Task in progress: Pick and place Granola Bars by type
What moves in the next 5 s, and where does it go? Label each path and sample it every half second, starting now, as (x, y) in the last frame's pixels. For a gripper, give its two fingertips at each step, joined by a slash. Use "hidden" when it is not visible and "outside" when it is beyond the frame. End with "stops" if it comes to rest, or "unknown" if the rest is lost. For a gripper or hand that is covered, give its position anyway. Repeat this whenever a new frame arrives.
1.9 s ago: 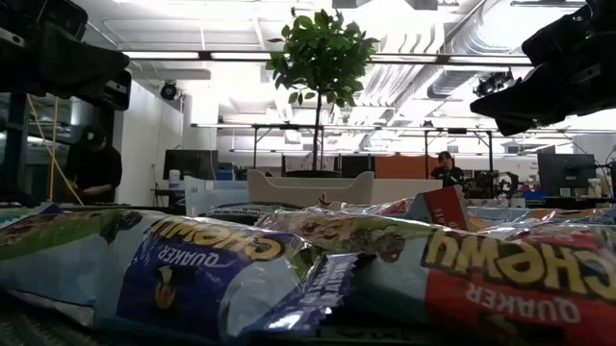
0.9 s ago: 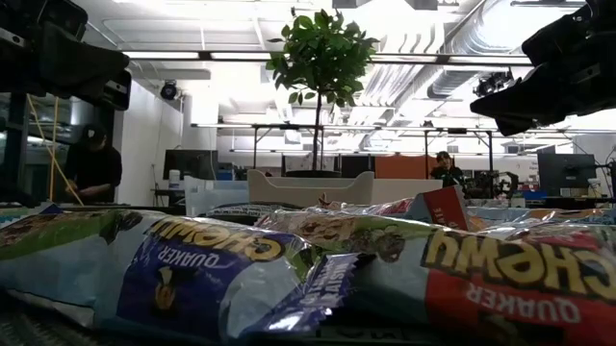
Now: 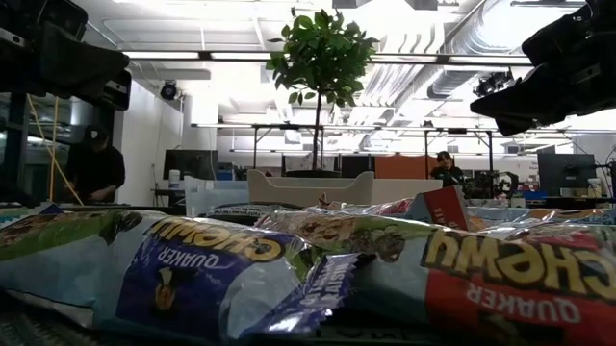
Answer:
robot's right gripper: (472, 108)/(472, 108) (472, 108)/(472, 108) (472, 108)/(472, 108) (469, 87)/(469, 87) (452, 40)/(452, 40) (449, 27)/(449, 27) (463, 49)/(462, 49) (508, 128)/(508, 129) (481, 128)/(487, 161) (397, 16)/(403, 61) (439, 89)/(448, 104)

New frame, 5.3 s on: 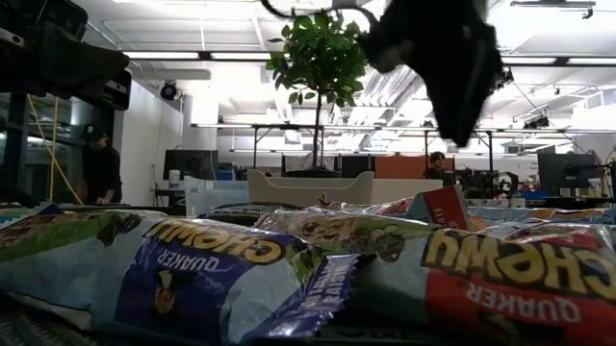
red and light blue granola bar: (515, 215) (515, 215) (515, 215) (515, 215) (515, 215) (519, 216) (526, 216) (517, 204) (491, 173) (473, 152) (454, 131)
orange and light blue granola bar: (563, 221) (563, 221) (563, 221) (563, 221) (563, 221) (563, 221) (563, 221) (555, 221) (534, 221) stops
dark blue Chewy granola bar: (164, 274) (164, 274) (164, 274) (164, 274) (164, 274) (162, 274) (161, 275) (152, 276) (130, 279) stops
red Chewy chocolate chip bar: (467, 275) (467, 275) (467, 275) (467, 275) (467, 275) (466, 275) (465, 275) (459, 276) (445, 279) stops
red and light blue granola bar: (409, 213) (409, 213) (409, 213) (409, 213) (409, 213) (408, 213) (407, 213) (403, 213) (393, 213) stops
robot's right gripper: (453, 144)/(465, 148) (508, 192)/(520, 194) (503, 221)/(519, 226) (506, 232)/(521, 236) (523, 235)/(527, 236) (552, 253)/(546, 250) (553, 262)/(545, 254) (555, 260)/(551, 256) (494, 187)/(495, 191) (351, 64)/(356, 75) (356, 71)/(361, 78)

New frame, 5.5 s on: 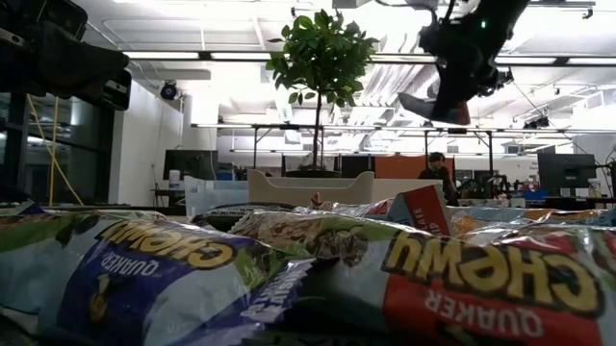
red and light blue granola bar: (436, 110) (423, 140) (410, 169) (404, 173) hidden hidden hidden hidden hidden hidden hidden
robot's right gripper: (434, 120)/(437, 120) (429, 147)/(429, 145) (418, 181)/(415, 178) (410, 180)/(406, 175) (411, 182)/(406, 172) (415, 158)/(417, 151) (402, 93)/(406, 111) (453, 11)/(449, 52) (504, 51)/(508, 98) (530, 137)/(533, 185) (465, 175)/(485, 227)

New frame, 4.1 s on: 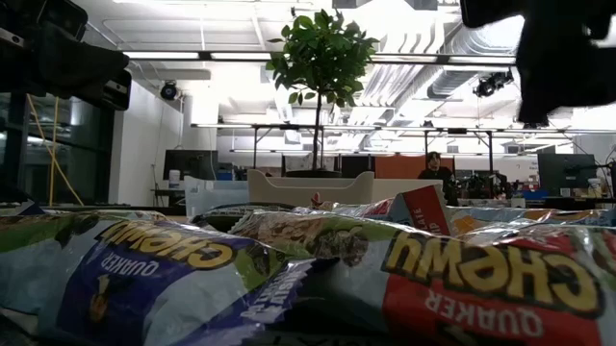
orange and light blue granola bar: (534, 221) (534, 221) (534, 221) (534, 221) (528, 222) (517, 222) (444, 109) (370, 30) (338, 62) (329, 126) (326, 159)
dark blue Chewy granola bar: (130, 279) (130, 279) (130, 279) (128, 279) (92, 276) (65, 275) stops
red Chewy chocolate chip bar: (445, 279) (445, 279) (445, 279) (444, 279) (414, 280) (389, 280) stops
red and light blue granola bar: (393, 213) (393, 213) (393, 213) (392, 213) (367, 213) (346, 212) (342, 212) stops
robot's right gripper: (522, 72)/(525, 119) (519, 137)/(523, 189) (462, 191)/(484, 238) (445, 208)/(472, 247) (444, 236)/(470, 270) (435, 240)/(446, 257) (387, 143)/(391, 153) (336, 6)/(337, 13) (325, 57)/(326, 59) (319, 126)/(320, 126) (319, 151)/(319, 150)

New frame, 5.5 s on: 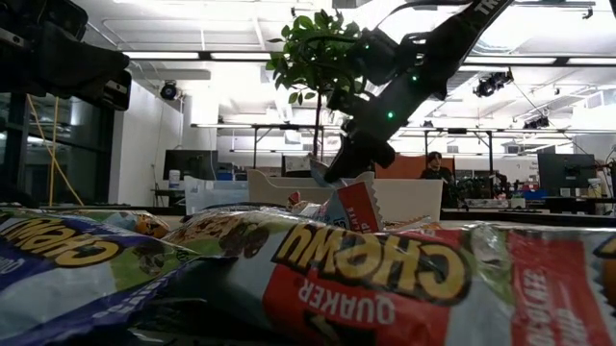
orange and light blue granola bar: (549, 261) (549, 261) (549, 261) (549, 261) (549, 261) (549, 261) (549, 261) (549, 261) (549, 261) (537, 265) (520, 267)
dark blue Chewy granola bar: (63, 275) (63, 275) (63, 275) (63, 275) (63, 275) (63, 275) (63, 275) (63, 275) (63, 275) (55, 273) (44, 271)
red Chewy chocolate chip bar: (385, 281) (385, 281) (385, 281) (385, 281) (385, 281) (385, 281) (385, 281) (385, 281) (385, 281) (364, 281) (335, 283)
red and light blue granola bar: (341, 212) (341, 212) (341, 212) (341, 212) (341, 212) (341, 212) (341, 212) (341, 212) (341, 212) (328, 212) (309, 213)
robot's right gripper: (325, 181)/(325, 180) (326, 183)/(326, 180) (306, 131)/(311, 132) outside/(303, 37) outside outside outside (448, 50)/(483, 95) (443, 153)/(514, 206) (447, 262)/(528, 294) (402, 267)/(481, 296)

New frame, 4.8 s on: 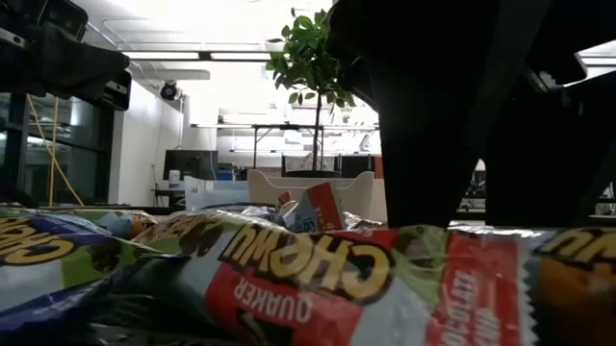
orange and light blue granola bar: (520, 269) (520, 264) (529, 255) (393, 89) (302, 1) (302, 41) (315, 109) (319, 159) (305, 165) (299, 167) (299, 168)
red Chewy chocolate chip bar: (333, 283) (337, 284) (358, 283) stops
robot's right gripper: (405, 264)/(492, 298) (455, 286)/(506, 300) (497, 284)/(522, 292) (392, 88)/(409, 103) outside (276, 40)/(280, 42) (305, 104)/(306, 102) (322, 166)/(321, 164) (297, 168)/(297, 166) (292, 169)/(293, 168) (291, 171)/(291, 170)

